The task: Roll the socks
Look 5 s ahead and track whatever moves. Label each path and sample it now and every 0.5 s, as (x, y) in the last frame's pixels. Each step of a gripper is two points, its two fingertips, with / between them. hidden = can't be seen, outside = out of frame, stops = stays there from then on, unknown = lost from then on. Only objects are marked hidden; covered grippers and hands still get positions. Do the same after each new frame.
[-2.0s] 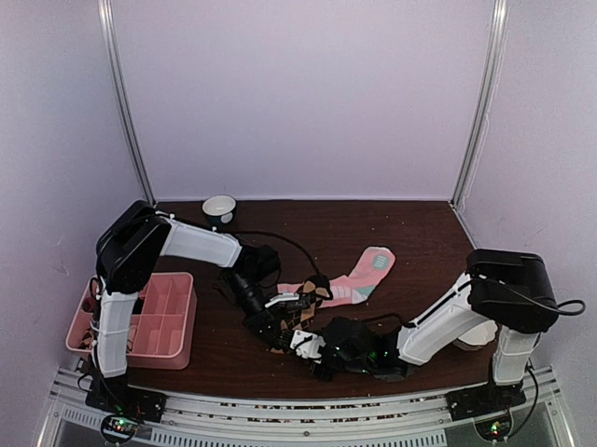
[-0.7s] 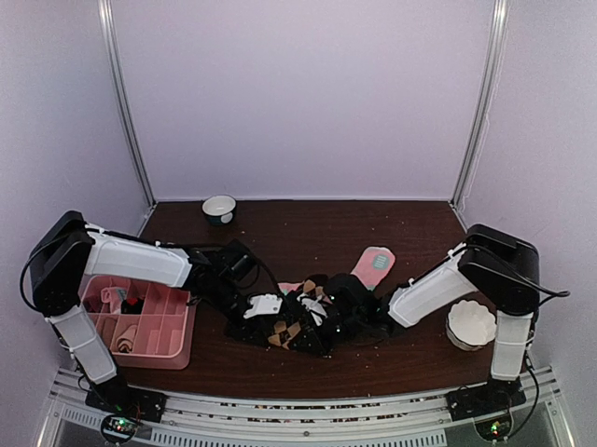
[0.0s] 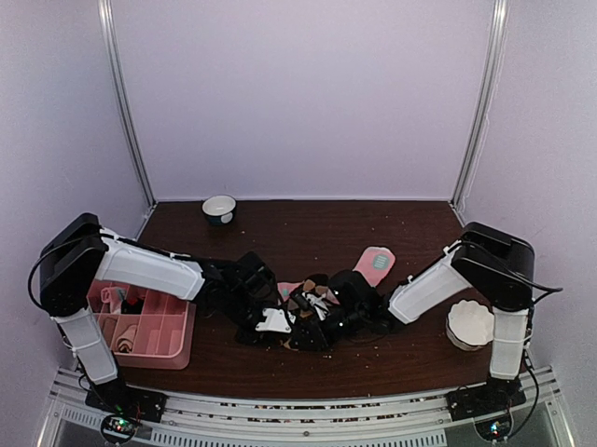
brown argyle sock: (301, 314) (301, 315) (296, 318) (295, 317) (295, 316) (295, 315) (295, 315) (294, 319) (291, 328) stops
robot's left gripper: (279, 341)/(279, 341) (281, 336)/(281, 336) (279, 344)/(279, 345) (277, 344)/(277, 344) (277, 343)/(277, 343) (276, 342)/(276, 343) (273, 321)/(271, 331) (279, 307)/(279, 317) (288, 309)/(289, 318) (290, 295)/(292, 307) (259, 261)/(261, 278)
robot's right gripper: (294, 345)/(294, 345) (321, 346)/(327, 342) (356, 310)/(387, 302) (319, 364)/(334, 335) (281, 357)/(287, 334) (283, 351)/(284, 342) (285, 348)/(285, 346) (290, 359)/(290, 358) (285, 363)/(285, 362) (283, 359)/(283, 359) (281, 359)/(281, 358)

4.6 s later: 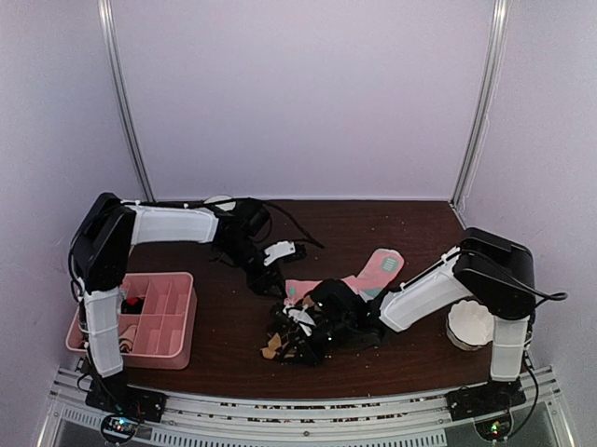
brown argyle sock: (289, 332) (291, 331) (293, 331) (294, 331) (298, 329) (302, 324) stops
robot's left gripper: (283, 283)/(285, 296) (259, 291)/(257, 306) (269, 340)/(265, 351) (274, 344)/(268, 356) (276, 351)/(276, 351) (282, 348)/(282, 348) (278, 350)/(278, 350) (279, 350)/(279, 350) (279, 350)/(279, 350) (279, 349)/(279, 351) (275, 339)/(273, 349)
robot's right gripper: (283, 359)/(283, 358) (281, 358)/(281, 358) (281, 355)/(281, 355) (282, 354)/(283, 354) (285, 354)/(285, 354) (305, 351)/(311, 347) (346, 321)/(377, 308) (354, 343)/(379, 320) (291, 367)/(300, 341) (288, 359)/(291, 343) (291, 349)/(291, 347)

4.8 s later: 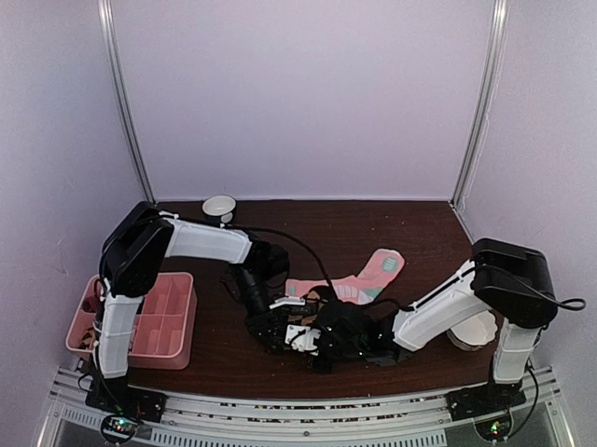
robot's left gripper: (278, 347)/(277, 353) (271, 316)/(267, 330) (277, 336)/(273, 348) (283, 341)/(282, 343) (282, 343)/(282, 344) (280, 346)/(280, 347) (281, 346)/(281, 347) (281, 346)/(281, 346) (281, 345)/(281, 347) (269, 335)/(267, 345) (275, 325)/(271, 339)
robot's right gripper: (290, 350)/(290, 349) (294, 347)/(294, 346) (297, 346)/(298, 345) (297, 347)/(297, 346) (316, 345)/(322, 337) (355, 302)/(387, 285) (340, 365)/(356, 334) (292, 365)/(296, 342) (291, 354)/(293, 342) (293, 345)/(294, 341) (297, 346)/(298, 343)

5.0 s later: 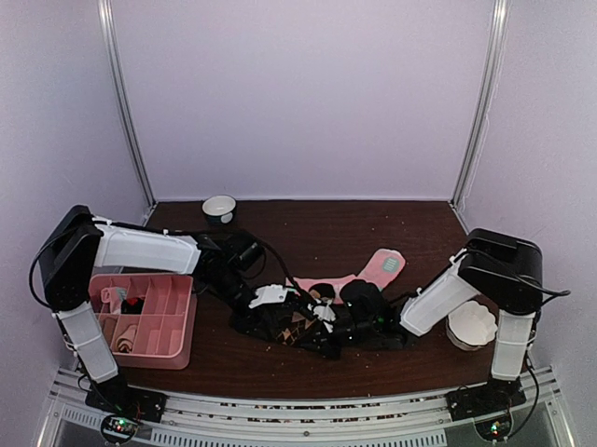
robot's left gripper: (277, 326)/(272, 340) (288, 333)/(284, 344) (291, 341)/(291, 342) (284, 342)/(284, 343) (279, 349)/(279, 350) (280, 351)/(280, 352) (280, 351)/(280, 351) (280, 350)/(280, 351) (273, 343)/(274, 350) (274, 309)/(270, 330) (289, 323)/(282, 343)
robot's right gripper: (297, 345)/(298, 343) (299, 343)/(300, 341) (316, 351)/(322, 339) (349, 322)/(376, 304) (362, 316)/(392, 299) (366, 311)/(398, 295) (312, 358)/(326, 328) (293, 358)/(296, 345) (296, 351)/(297, 348) (304, 342)/(305, 340) (304, 340)/(304, 338)

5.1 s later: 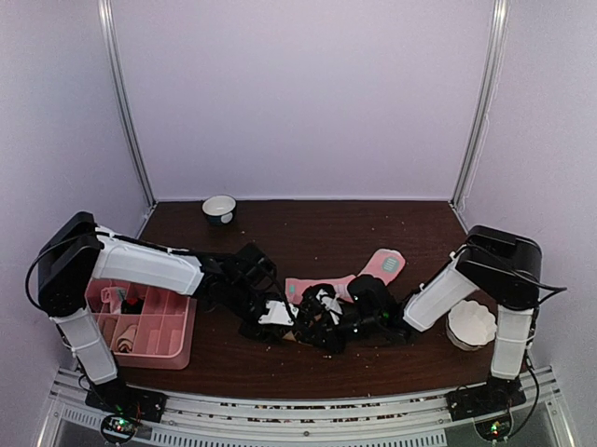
brown argyle sock: (306, 318) (306, 318) (311, 318) (305, 326) (303, 332) (303, 331) (303, 329) (303, 325) stops
robot's left gripper: (289, 325)/(282, 343) (290, 326)/(284, 341) (293, 333)/(292, 336) (282, 346)/(281, 347) (286, 350)/(285, 351) (286, 351)/(286, 351) (285, 349)/(284, 353) (266, 312)/(265, 334) (241, 257)/(250, 290) (284, 299)/(276, 327) (292, 331)/(283, 350)
robot's right gripper: (304, 340)/(305, 338) (303, 339)/(304, 338) (313, 340)/(317, 333) (350, 303)/(379, 290) (345, 356)/(362, 330) (296, 367)/(301, 347) (298, 352)/(299, 349) (301, 347)/(302, 345) (304, 345)/(304, 343) stops

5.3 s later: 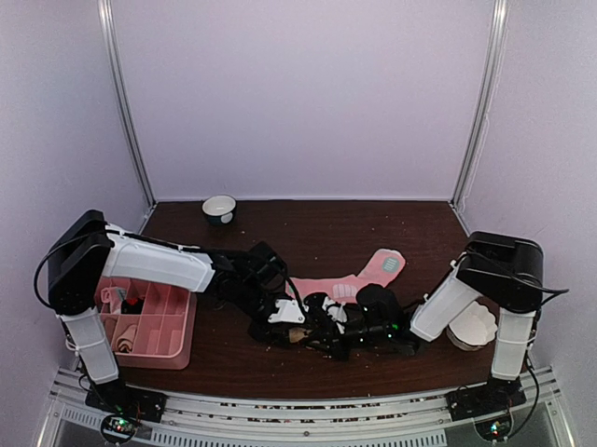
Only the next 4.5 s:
robot's left gripper: (298, 325)/(290, 347) (298, 332)/(294, 344) (301, 338)/(301, 338) (291, 343)/(291, 344) (284, 348)/(284, 349) (288, 350)/(288, 351) (288, 351)/(288, 352) (288, 353)/(288, 355) (273, 333)/(271, 346) (286, 325)/(276, 350)
robot's right gripper: (307, 343)/(307, 341) (306, 343)/(307, 341) (313, 343)/(314, 342) (343, 342)/(349, 331) (357, 322)/(386, 303) (347, 363)/(368, 330) (303, 372)/(309, 348) (295, 359)/(296, 351) (300, 349)/(302, 345) (302, 347)/(304, 344)

